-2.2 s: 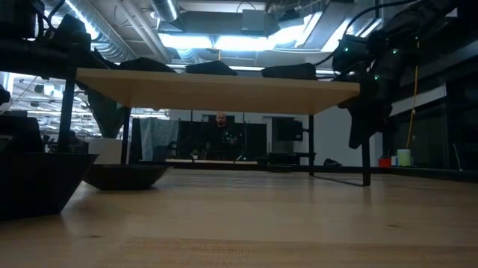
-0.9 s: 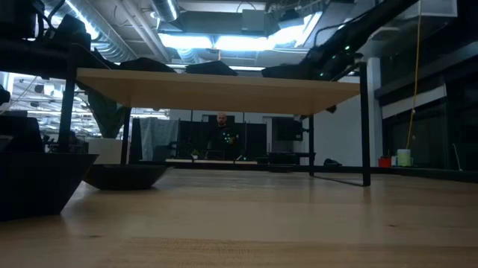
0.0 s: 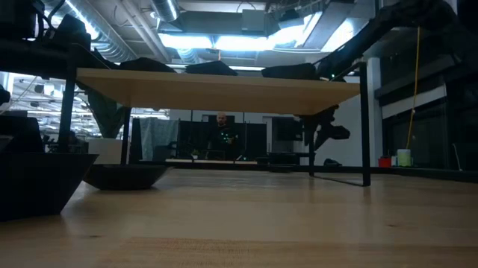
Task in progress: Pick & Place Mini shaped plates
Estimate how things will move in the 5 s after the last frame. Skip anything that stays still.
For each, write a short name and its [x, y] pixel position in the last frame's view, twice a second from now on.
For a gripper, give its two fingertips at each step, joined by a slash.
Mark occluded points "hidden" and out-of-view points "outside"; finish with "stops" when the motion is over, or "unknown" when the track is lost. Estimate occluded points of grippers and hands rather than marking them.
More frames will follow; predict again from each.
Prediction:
small dark angular plate: [282, 168] [282, 168] [282, 168] [282, 168] [282, 168] [282, 168] [285, 155] hidden hidden hidden [249, 13]
robot's right gripper: [306, 149]/[313, 154] [299, 156]/[307, 161] [289, 160]/[297, 164] [283, 169]/[290, 173] [285, 170]/[292, 174] [288, 172]/[289, 173] [294, 157]/[295, 157] [300, 117]/[300, 117] [302, 75]/[302, 75] [282, 48]/[282, 49] [260, 20]/[260, 21]

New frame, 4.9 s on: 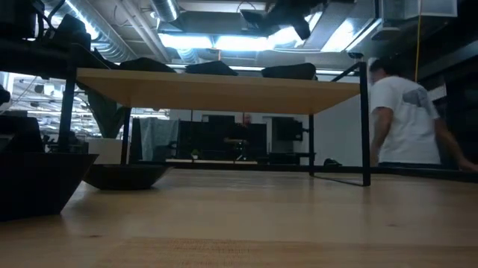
small dark angular plate: [254, 19] [228, 21] [215, 33] [215, 43] [217, 53] [214, 60] [219, 67] stops
robot's right gripper: [265, 26]/[265, 26] [240, 24]/[240, 25] [226, 37]/[226, 38] [223, 53]/[223, 54] [228, 58]/[228, 60] [228, 57]/[228, 60] [231, 66]/[232, 70] [219, 46]/[220, 55] outside/[229, 10] [302, 34]/[297, 42] [372, 98]/[360, 104]

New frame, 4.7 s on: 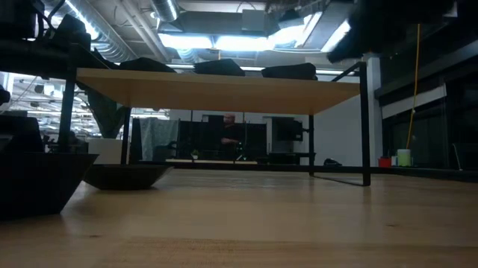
small dark angular plate: [219, 66] [219, 66] [219, 66] [219, 66] [219, 66] [222, 69] [233, 75] [252, 79] [265, 82] stops
small dark angular plate: [220, 71] [220, 71] [220, 71] [220, 71] [220, 71] [223, 73] [234, 78] [253, 83] [265, 85] stops
wooden shelf with black frame: [218, 106] [218, 106] [218, 106] [218, 106] [218, 106] [219, 106] [226, 108] [239, 109] [248, 109] stops
small dark round plates: [146, 67] [146, 67] [146, 67] [146, 67] [146, 67] [150, 68] [162, 71] [182, 73] [195, 74] stops
small dark rounded square plates: [290, 73] [290, 73] [290, 73] [290, 73] [290, 73] [289, 77] [291, 84] [299, 89] [305, 92] stops
robot's right gripper: [339, 60]/[330, 69] [375, 107]/[363, 114] [374, 126]/[364, 127] [342, 135]/[339, 134] [336, 138]/[339, 135] [337, 129]/[343, 127] [337, 131]/[344, 126] [342, 132]/[350, 126] [351, 134]/[358, 130] [364, 134]/[362, 133] [392, 89]/[376, 96]

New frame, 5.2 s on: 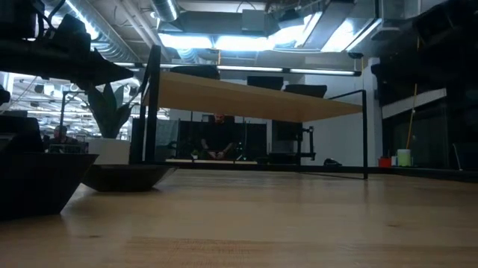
robot's left gripper: [133, 75]/[133, 75] [133, 75]/[133, 75] [133, 75]/[133, 75] [133, 75]/[133, 75] [133, 75]/[133, 75] [133, 75]/[133, 75] [133, 75]/[133, 75] [133, 56]/[133, 56] [140, 24]/[140, 24] outside outside
robot's right gripper: [393, 68]/[374, 75] [367, 74]/[356, 78] [366, 74]/[360, 77] [366, 80]/[366, 83] [368, 92]/[366, 94] stops

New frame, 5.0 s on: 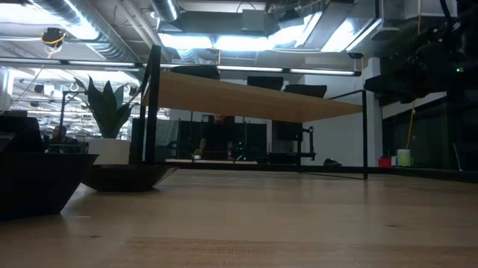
small dark angular plate: hidden hidden hidden hidden hidden hidden hidden hidden hidden [107, 46] [218, 6]
robot's left gripper: outside [89, 62]/[89, 62] [70, 111]/[60, 112] [19, 156]/outside [32, 158]/[16, 165] [28, 175]/[11, 184] [32, 172]/[28, 174] [30, 161]/[30, 161] [54, 106]/[54, 106] [90, 20]/[89, 20] outside

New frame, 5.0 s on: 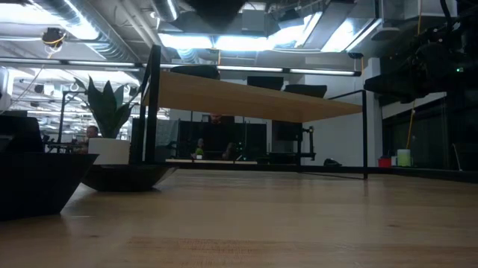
small dark angular plate: [218, 6] [256, 2] [261, 32] [261, 51] [257, 58] [256, 67] [258, 71] [260, 73] stops
robot's left gripper: outside outside [256, 31]/[256, 31] [260, 48]/[261, 48] [256, 54]/[256, 54] [256, 66]/[256, 66] [255, 65]/[257, 66] [253, 65]/[260, 65] [257, 65]/[265, 65] [261, 65]/[267, 67] [258, 72]/[263, 74]

